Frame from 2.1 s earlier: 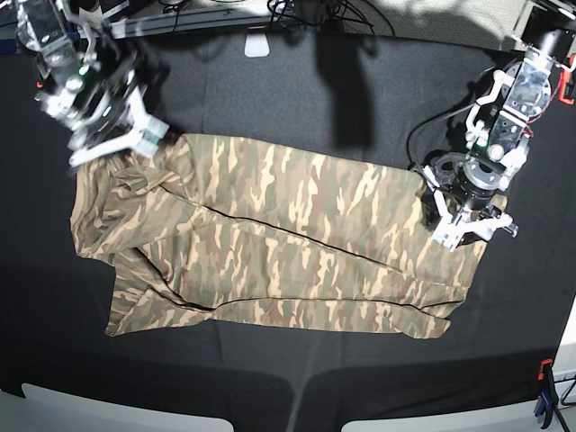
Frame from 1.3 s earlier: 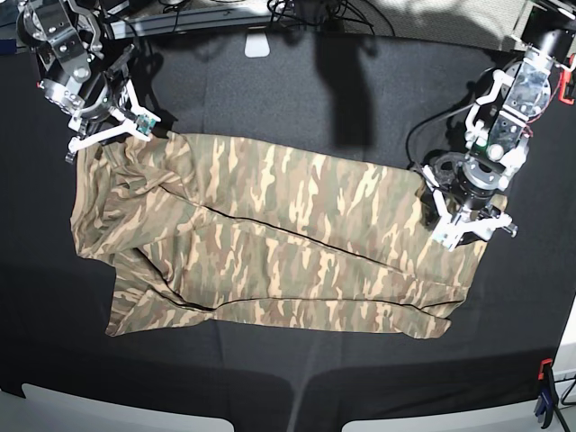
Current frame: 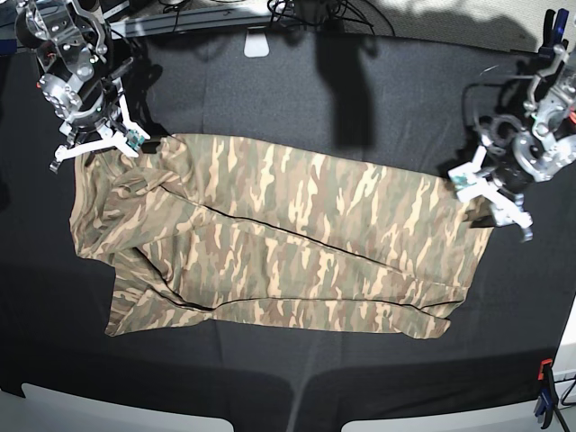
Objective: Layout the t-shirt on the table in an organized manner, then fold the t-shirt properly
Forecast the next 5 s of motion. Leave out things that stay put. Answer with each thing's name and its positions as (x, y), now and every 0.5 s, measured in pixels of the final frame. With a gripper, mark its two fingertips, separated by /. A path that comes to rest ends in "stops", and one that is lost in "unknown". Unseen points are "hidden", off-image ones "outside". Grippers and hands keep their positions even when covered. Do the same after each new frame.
camouflage t-shirt: (270, 239) (270, 239) (270, 239) (270, 239) (270, 239) (270, 239) (267, 231) (267, 215) (267, 208) stops
robot's left gripper: (476, 222)/(466, 198) (485, 213)/(478, 192) (487, 212)/(479, 191) (486, 203)/(481, 182) (472, 202)/(471, 182) (472, 200)/(472, 199) (466, 179)/(466, 178) (485, 154)/(485, 154) (445, 175)/(445, 175) (462, 171)/(462, 171) (458, 172)/(458, 172)
robot's right gripper: (97, 147)/(96, 148) (97, 147)/(96, 148) (97, 147)/(96, 148) (97, 147)/(96, 148) (97, 147)/(96, 148) (97, 147)/(97, 148) (84, 116)/(84, 117) (56, 118)/(56, 119) (61, 126)/(60, 127) (96, 98)/(96, 99) (101, 100)/(89, 116)

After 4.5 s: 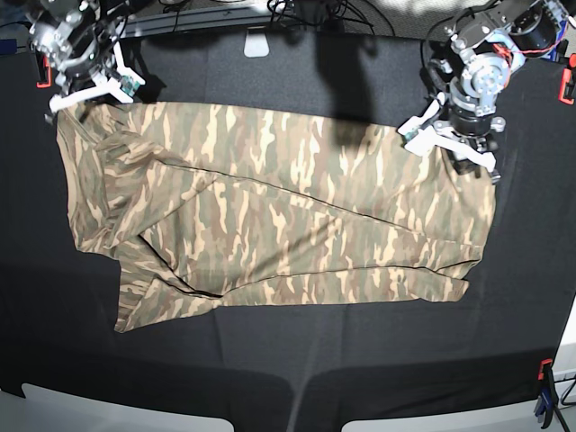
camouflage t-shirt: (267, 208) (267, 208) (267, 208) (267, 208) (267, 203) (265, 193) (269, 187) stops
robot's left gripper: (462, 171)/(462, 171) (458, 172)/(458, 172) (457, 172)/(457, 172) (455, 168)/(455, 168) (452, 171)/(452, 170) (470, 145)/(470, 145) (494, 119)/(494, 118) (505, 97)/(504, 97) (481, 113)/(472, 101) (483, 116)/(476, 103) (470, 119)/(464, 105)
robot's right gripper: (96, 98)/(96, 99) (101, 100)/(89, 116) (103, 120)/(94, 132) (104, 104)/(97, 115) (110, 111)/(110, 112) (72, 91)/(72, 92) (78, 97)/(78, 98) (70, 104)/(70, 104) stops

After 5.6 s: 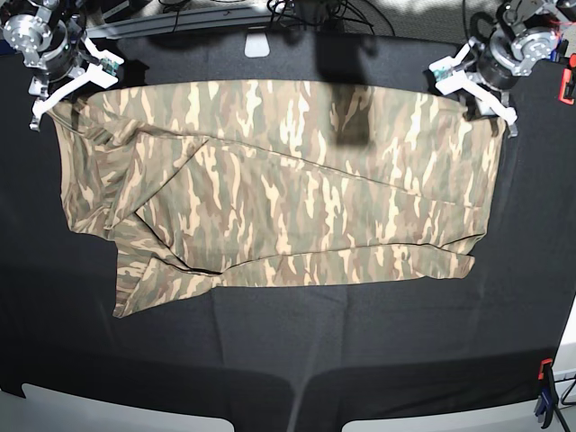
camouflage t-shirt: (271, 184) (271, 184) (271, 184) (274, 159) (271, 148) stops
robot's left gripper: (474, 106)/(470, 91) (463, 114)/(463, 113) (485, 100)/(485, 100) (488, 78)/(488, 78) (493, 55)/(493, 55) (523, 63)/(515, 51) (517, 82)/(506, 70) (495, 85)/(483, 73) stops
robot's right gripper: (69, 104)/(68, 105) (68, 105)/(68, 105) (74, 107)/(74, 108) (70, 66)/(70, 66) (64, 65)/(64, 66) (69, 53)/(62, 70) (127, 71)/(119, 89) (130, 97)/(118, 112) (143, 101)/(134, 118) (161, 107)/(155, 120) (144, 129)/(139, 140)

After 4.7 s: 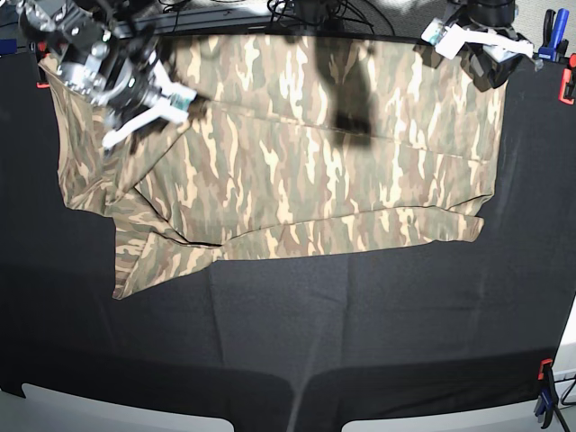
robot's left gripper: (495, 85)/(483, 73) (495, 85)/(483, 73) (495, 85)/(483, 73) (495, 82)/(482, 71) (495, 82)/(482, 71) (495, 82)/(482, 71) (495, 117)/(483, 106) (450, 211)/(439, 196) (479, 220)/(472, 206) (474, 218)/(467, 205) (461, 231)/(452, 219)
robot's right gripper: (154, 123)/(149, 134) (143, 119)/(139, 130) (143, 131)/(142, 132) (160, 184)/(160, 185) (188, 177)/(187, 178) (202, 182)/(195, 205) (162, 210)/(146, 229) (103, 245)/(82, 259) (134, 245)/(112, 258) (143, 244)/(120, 257) (143, 245)/(120, 257)

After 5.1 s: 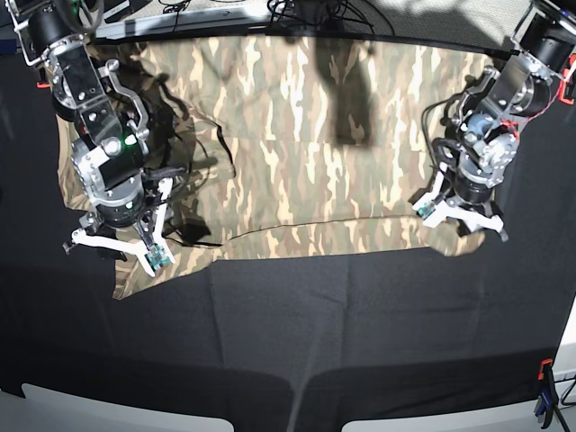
robot's left gripper: (467, 236)/(459, 224) (452, 245)/(444, 233) (439, 241)/(439, 240) (442, 238)/(442, 237) stops
robot's right gripper: (143, 245)/(120, 257) (143, 245)/(121, 258) (143, 245)/(121, 258) (150, 222)/(133, 237) (161, 238)/(147, 251) (169, 241)/(158, 253) (166, 254)/(155, 266) (154, 253)/(147, 260) (165, 236)/(157, 246) (159, 258)/(151, 268) (153, 257)/(145, 267)

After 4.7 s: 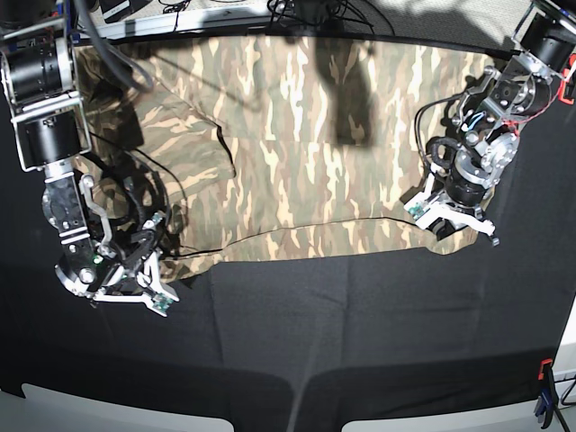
camouflage t-shirt: (271, 148) (271, 148) (271, 148) (271, 148) (270, 151) (269, 153) (270, 150) (272, 144) (271, 131) (271, 122) (273, 116)
robot's left gripper: (442, 237)/(442, 236) (442, 237)/(442, 236) (442, 237)/(442, 236) (442, 237)/(442, 236) (441, 235)/(441, 234) (441, 235)/(441, 235) (452, 234)/(452, 233) (465, 225)/(465, 225) (466, 178)/(466, 178) (467, 128)/(467, 128) (466, 109)/(466, 109)
robot's right gripper: (150, 257)/(142, 267) (155, 259)/(147, 269) (152, 251)/(144, 260) (156, 252)/(148, 262) (159, 255)/(156, 259) (150, 284)/(150, 285) (167, 290)/(166, 291) (153, 232)/(152, 233) (119, 198)/(118, 200) (128, 120)/(127, 121) (133, 70)/(133, 72)

